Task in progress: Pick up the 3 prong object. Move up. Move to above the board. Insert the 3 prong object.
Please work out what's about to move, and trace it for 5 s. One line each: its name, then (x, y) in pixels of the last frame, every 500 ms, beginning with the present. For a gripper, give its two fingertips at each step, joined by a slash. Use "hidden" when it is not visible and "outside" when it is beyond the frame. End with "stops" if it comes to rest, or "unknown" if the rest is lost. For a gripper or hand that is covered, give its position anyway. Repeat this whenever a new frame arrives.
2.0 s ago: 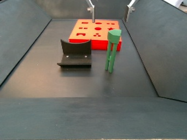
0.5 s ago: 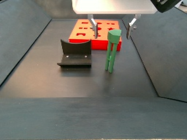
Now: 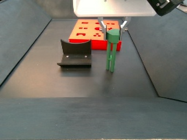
green three-prong object: (112, 47) (112, 47) (111, 47) (112, 33) (103, 17) (95, 3) (97, 1) (101, 1) (103, 1) (104, 0) (101, 1)
gripper: (106, 39)/(119, 39) (106, 39)/(119, 39) (105, 39)/(117, 39) (106, 25)/(119, 26) (97, 0)/(112, 1) outside outside outside outside outside outside

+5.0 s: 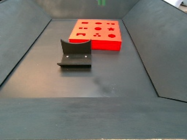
green three-prong object: (101, 1) (103, 1) (102, 2) (102, 2) (101, 2) (98, 4) (95, 9) (96, 11) (96, 14) (97, 15) (97, 17)
gripper: outside outside outside outside outside outside outside outside (94, 0)/(94, 3) (95, 1)/(95, 4) (95, 3)/(95, 6)

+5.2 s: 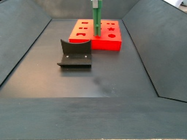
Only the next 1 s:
green three-prong object: (97, 18) (95, 21) (96, 25)
gripper: (95, 4)/(95, 7) (93, 8)/(92, 11) (93, 12)/(93, 15)

